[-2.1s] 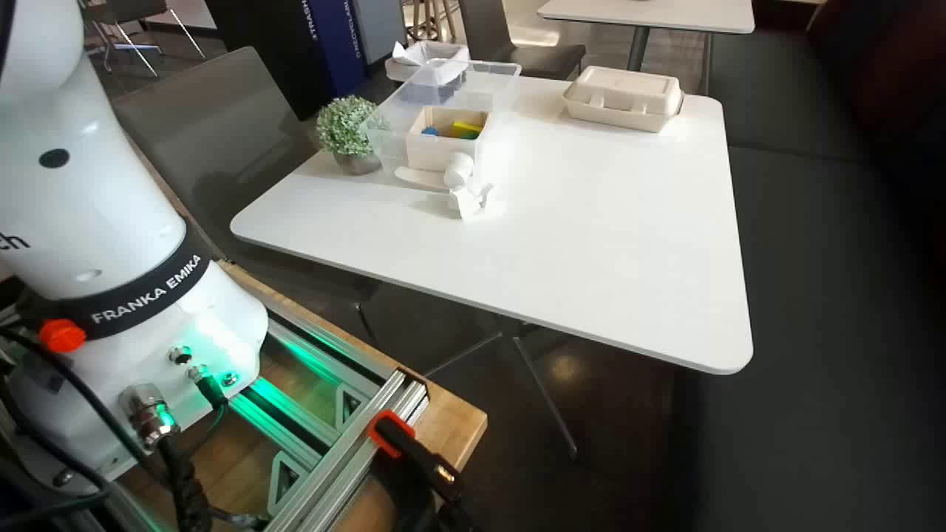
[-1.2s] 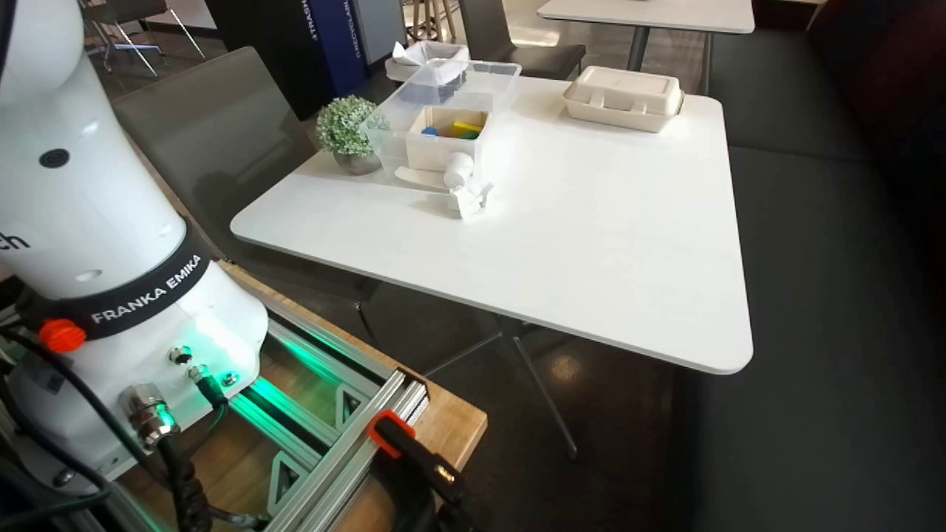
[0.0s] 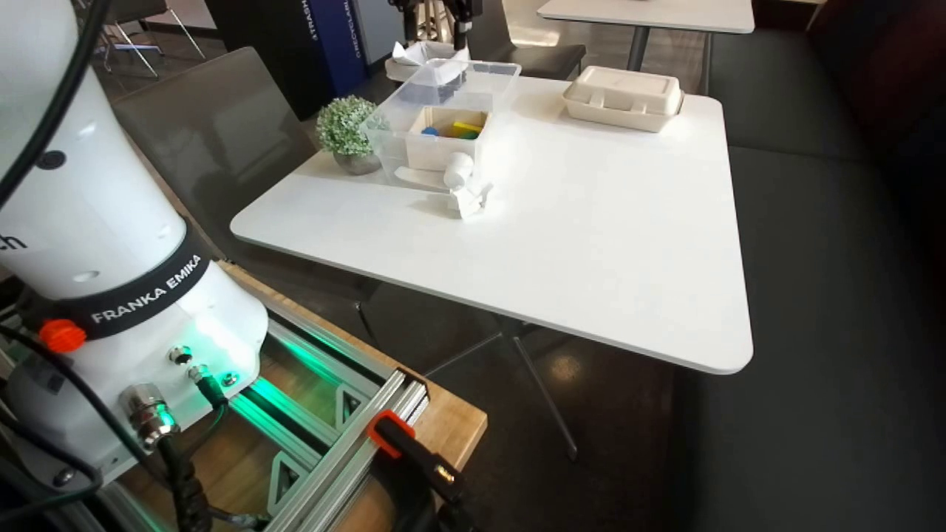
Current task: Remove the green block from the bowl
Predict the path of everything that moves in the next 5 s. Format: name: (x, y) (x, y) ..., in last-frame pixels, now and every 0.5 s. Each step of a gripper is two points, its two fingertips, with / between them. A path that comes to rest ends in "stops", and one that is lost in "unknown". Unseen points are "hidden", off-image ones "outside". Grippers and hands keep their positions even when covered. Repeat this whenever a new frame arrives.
green cylindrical block: (463, 133) (463, 133) (463, 133) (463, 133) (463, 133) (463, 133) (464, 136) (464, 137) (465, 137) (466, 135) (469, 99)
gripper: (459, 48)/(414, 40) (464, 81)/(422, 71) (466, 80)/(424, 70) (472, 105)/(433, 92) (472, 127)/(435, 113) (476, 139)/(443, 125) (482, 136)/(451, 123) (479, 138)/(455, 130) (477, 144)/(455, 137) (475, 139)/(462, 136) (478, 96)/(465, 92)

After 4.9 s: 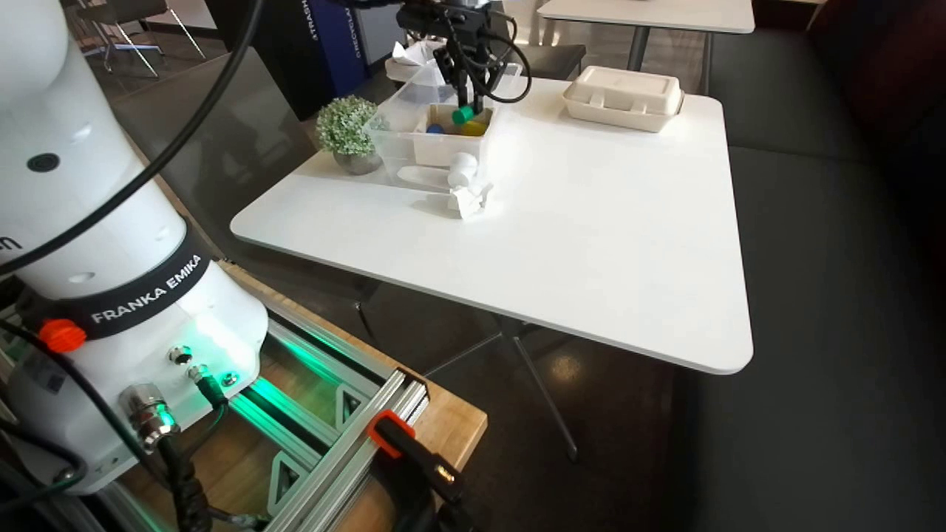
green cylindrical block: (466, 114) (482, 61) (550, 74) (581, 80) (606, 85) (641, 133) (631, 173) (628, 185) stops
gripper: (478, 112)/(465, 108) (498, 53)/(484, 48) (564, 64)/(548, 62) (584, 71)/(566, 70) (625, 70)/(605, 70) (656, 130)/(635, 130) (641, 171)/(622, 169) (638, 182)/(620, 181) (640, 183)/(618, 181) (660, 181)/(608, 177) (670, 183)/(614, 177)

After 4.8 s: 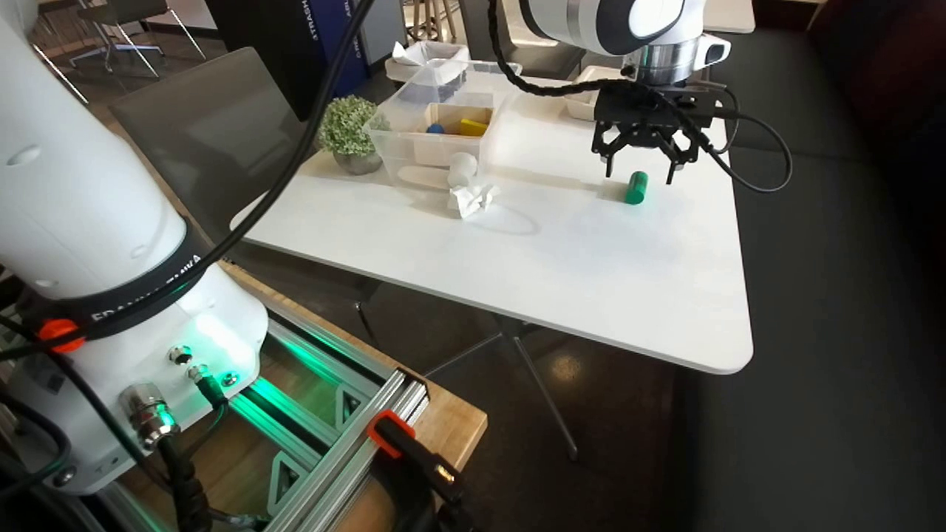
gripper: (666, 181)/(611, 175) (666, 184)/(608, 176) (662, 179)/(604, 170) (647, 187)/(591, 176) (651, 185)/(595, 177) (656, 195)/(600, 187) (659, 194)/(603, 186) (658, 191)/(603, 183) (650, 184)/(597, 177) (652, 175)/(600, 169) (660, 174)/(608, 169)

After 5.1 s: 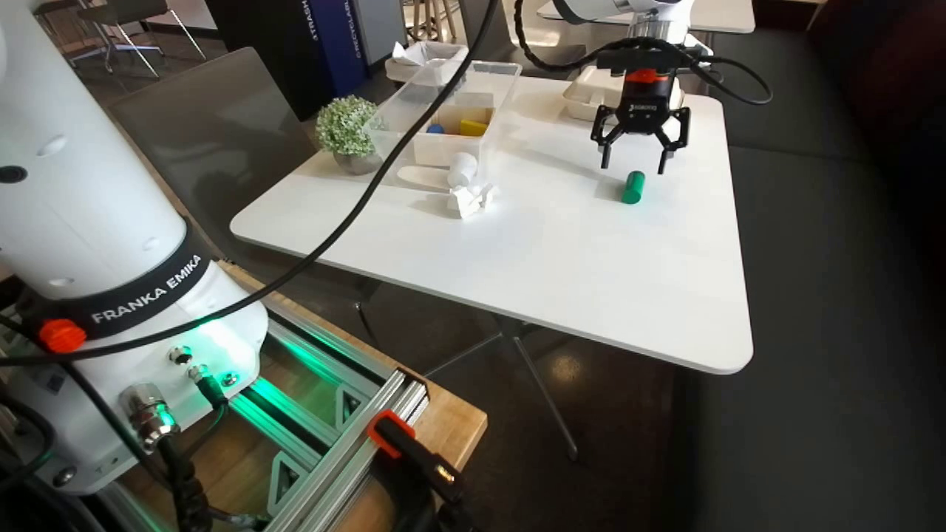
green cylindrical block: (633, 186) (633, 186) (633, 186) (633, 186) (633, 186) (633, 186) (633, 186) (640, 178) (656, 162) (672, 144) (668, 137)
gripper: (661, 173)/(609, 169) (664, 174)/(610, 169) (656, 176)/(601, 172) (654, 178)/(600, 175) (651, 181)/(608, 177) (654, 188)/(613, 183) (647, 189)/(625, 186) (647, 185)/(628, 181) (669, 167)/(651, 160) (684, 150)/(667, 144) (679, 140)/(664, 135)

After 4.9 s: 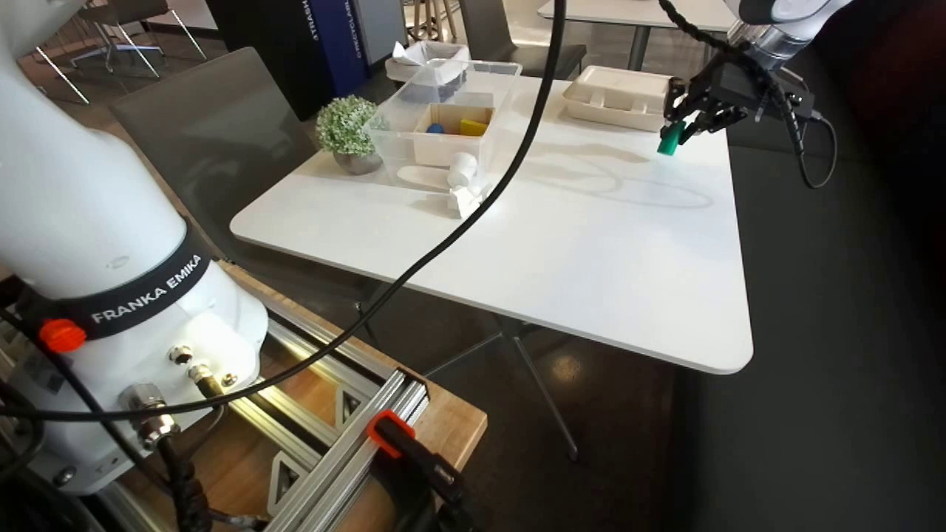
green cylindrical block: (671, 137) (661, 137) (650, 137) (648, 131) (645, 134) (642, 137) (642, 141) stops
gripper: (679, 144)/(663, 139) (665, 144)/(650, 139) (657, 143)/(642, 139) (653, 135)/(639, 132) (651, 138)/(638, 137) (647, 139)/(634, 140) (651, 142)/(638, 144) (650, 147)/(636, 150) (673, 136)/(638, 144) (719, 114)/(674, 123) (753, 80)/(695, 93)

